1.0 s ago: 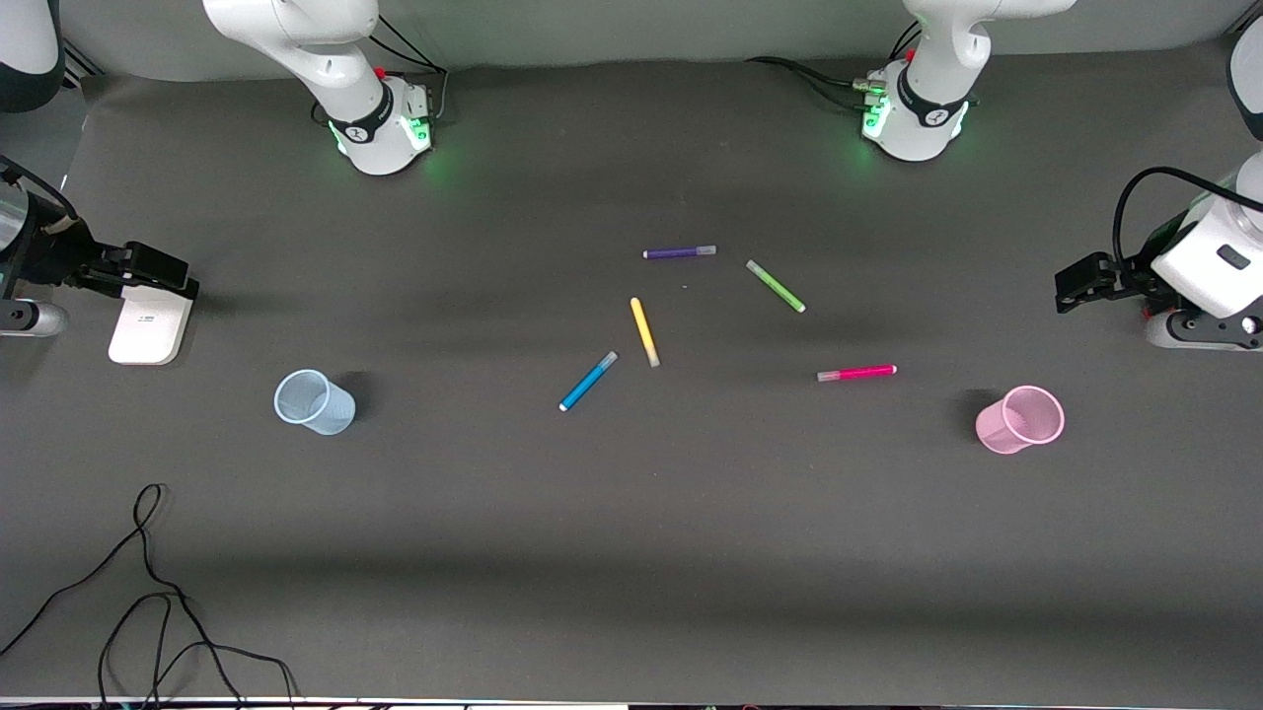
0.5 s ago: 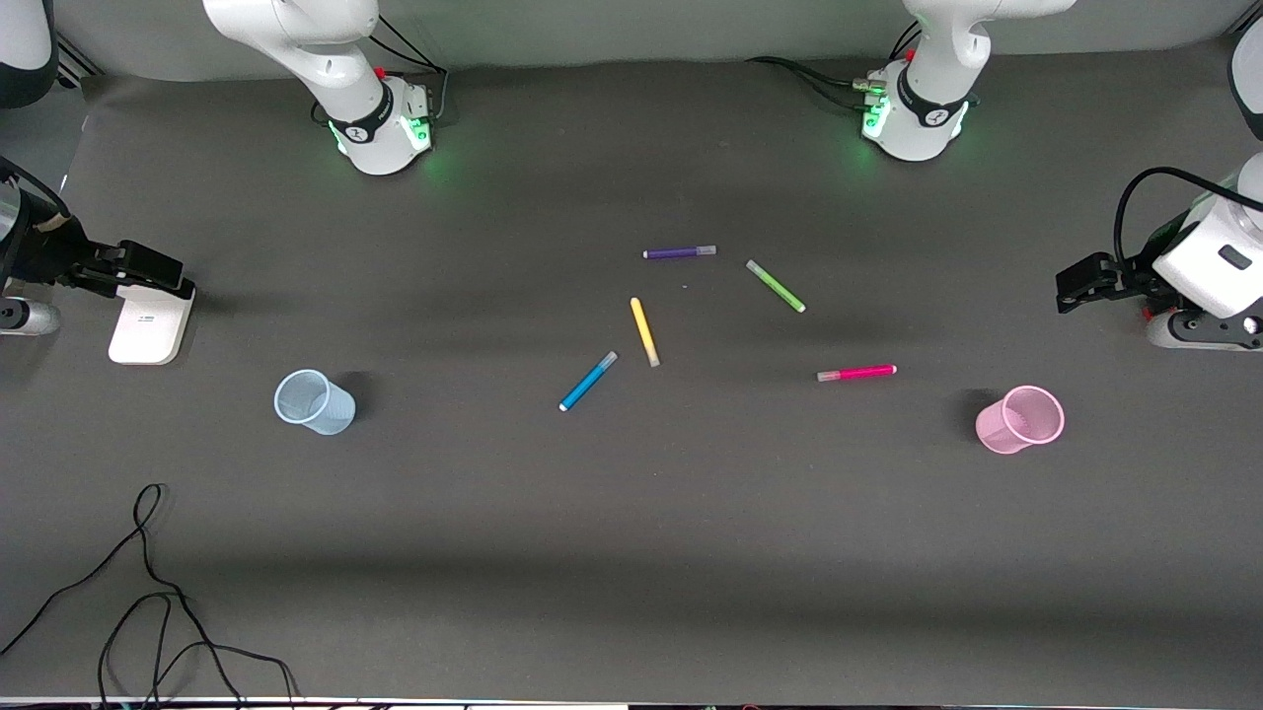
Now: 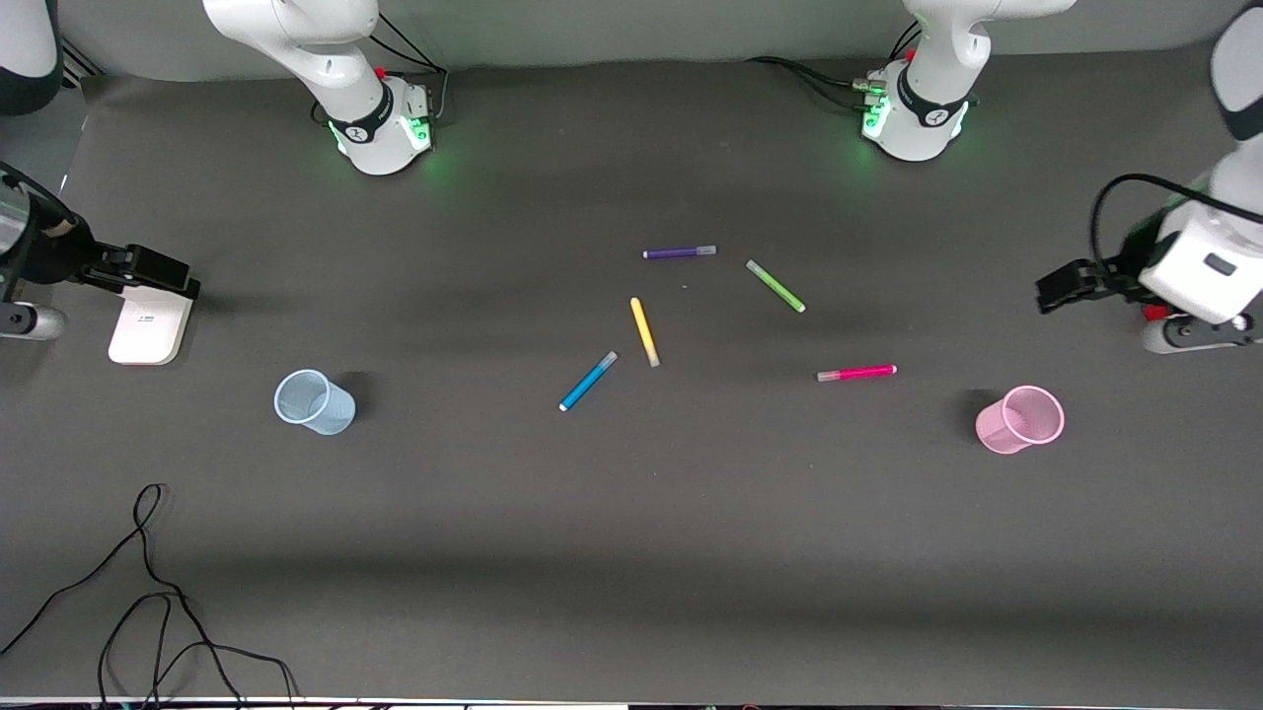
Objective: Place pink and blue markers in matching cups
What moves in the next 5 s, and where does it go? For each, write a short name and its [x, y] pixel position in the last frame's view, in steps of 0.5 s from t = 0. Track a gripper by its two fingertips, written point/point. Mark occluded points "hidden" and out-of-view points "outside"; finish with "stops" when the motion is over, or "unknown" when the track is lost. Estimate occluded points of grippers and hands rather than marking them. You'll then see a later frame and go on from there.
blue marker: [588, 381] [588, 381] [588, 381] [588, 381] [588, 381] [588, 381] [588, 381] [589, 381] [590, 383] [592, 384] [542, 395]
pink marker: [856, 373] [856, 373] [856, 373] [856, 373] [856, 373] [856, 373] [856, 373] [859, 376] [867, 386] [875, 397] [903, 401]
robot's left gripper: [1043, 307]/[1121, 297] [929, 305]/[981, 258] [903, 332]/[917, 268] [886, 361]/[885, 303] [872, 381]/[865, 330] [860, 395]/[853, 346] [859, 400]/[851, 353] [857, 400]/[851, 356] [854, 391]/[853, 381] [867, 400]/[866, 391] [904, 415]/[901, 404]
robot's right gripper: [128, 286]/[196, 292] [221, 296]/[285, 315] [342, 331]/[401, 359] [458, 387]/[500, 427] [502, 419]/[534, 465] [519, 426]/[549, 472] [548, 414]/[580, 456] [543, 395]/[573, 432] [555, 390]/[578, 417] [568, 397]/[575, 405] [533, 411]/[539, 419]

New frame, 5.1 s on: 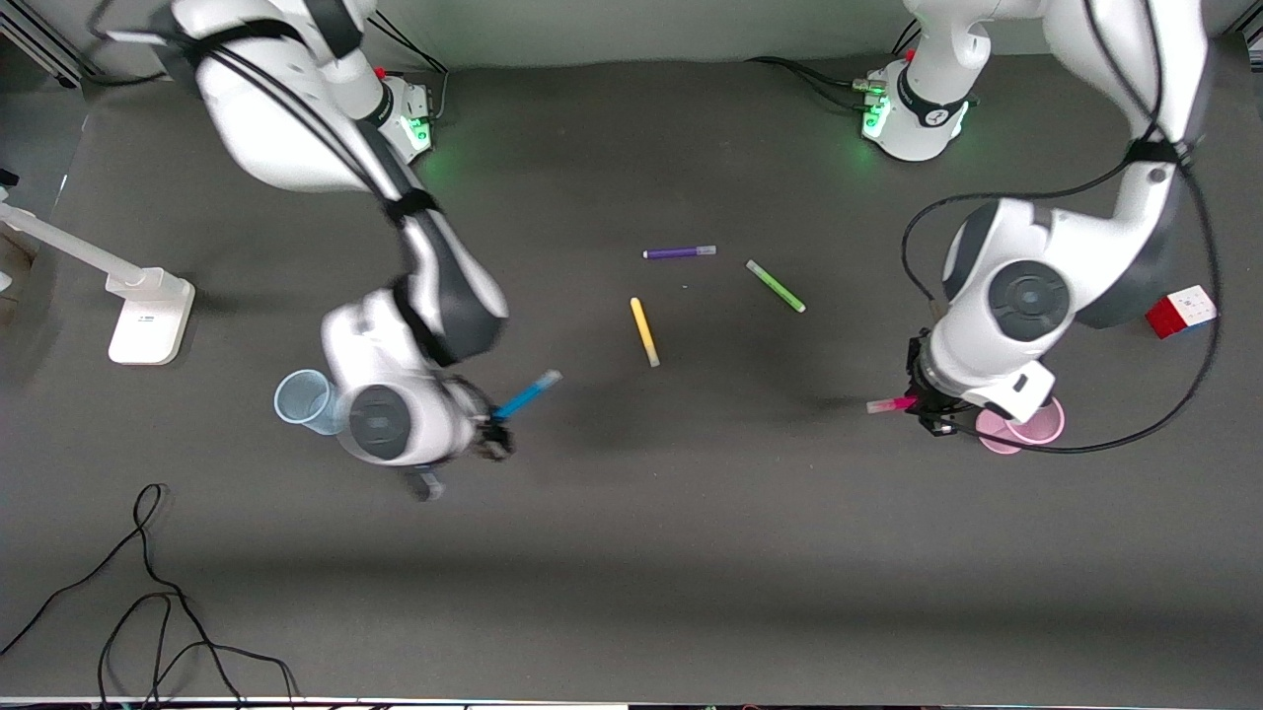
blue marker: [525, 398] [352, 375] [264, 394] [286, 398] [292, 401] [298, 402] stops
pink marker: [912, 402] [957, 364] [1081, 345] [1105, 327] [1070, 338] [1052, 355] [1046, 377] [1036, 387] [1020, 414] stops
robot's left gripper: [913, 410]/[910, 398] [953, 371]/[952, 358] [1068, 354]/[1074, 342] [1093, 330]/[1106, 325] [1059, 333]/[1072, 332] [1044, 354]/[1056, 354] [1038, 376]/[1049, 376] [1027, 385]/[1038, 384] [1022, 391]/[1073, 389] [1096, 372]/[1166, 368] [1093, 330]/[1170, 326]
robot's right gripper: [496, 412]/[502, 420] [302, 391]/[308, 401] [222, 409]/[229, 419] [239, 414]/[245, 423] [235, 416]/[240, 425] [243, 404]/[252, 421] [223, 387]/[250, 440] [166, 348]/[216, 396] [120, 323]/[183, 349] [140, 284]/[200, 291] [136, 284]/[203, 289]

